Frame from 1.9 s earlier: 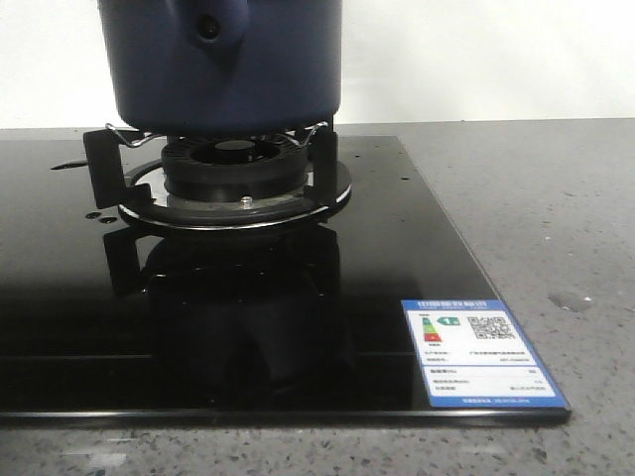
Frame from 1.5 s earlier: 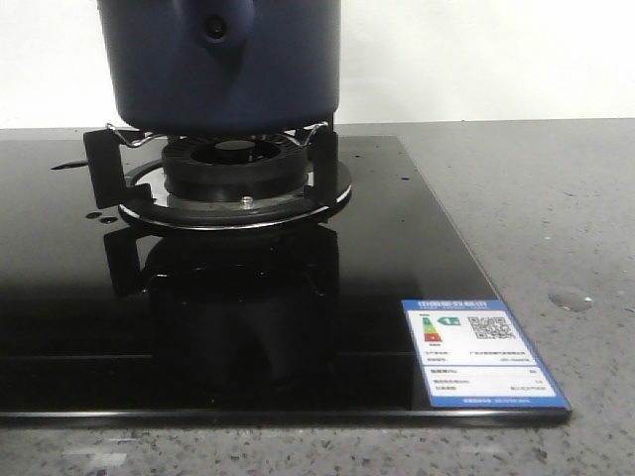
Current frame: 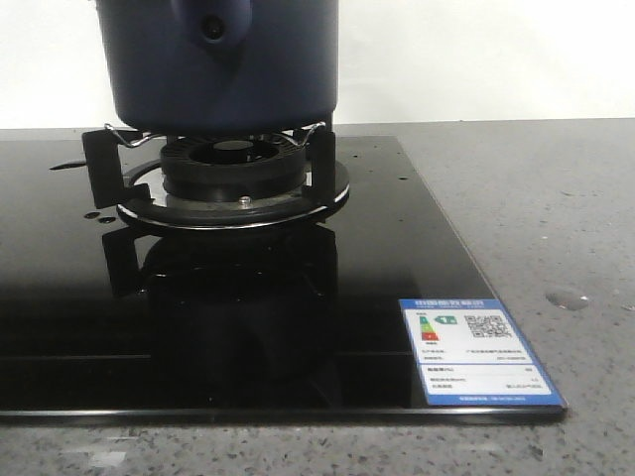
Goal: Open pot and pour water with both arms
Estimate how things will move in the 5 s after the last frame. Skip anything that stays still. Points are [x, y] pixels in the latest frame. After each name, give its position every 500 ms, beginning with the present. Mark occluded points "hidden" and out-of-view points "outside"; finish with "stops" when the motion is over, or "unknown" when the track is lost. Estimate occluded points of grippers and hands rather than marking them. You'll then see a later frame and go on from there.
light blue bowl: hidden hidden hidden [594, 116] [592, 149] [595, 169] [597, 172] stops

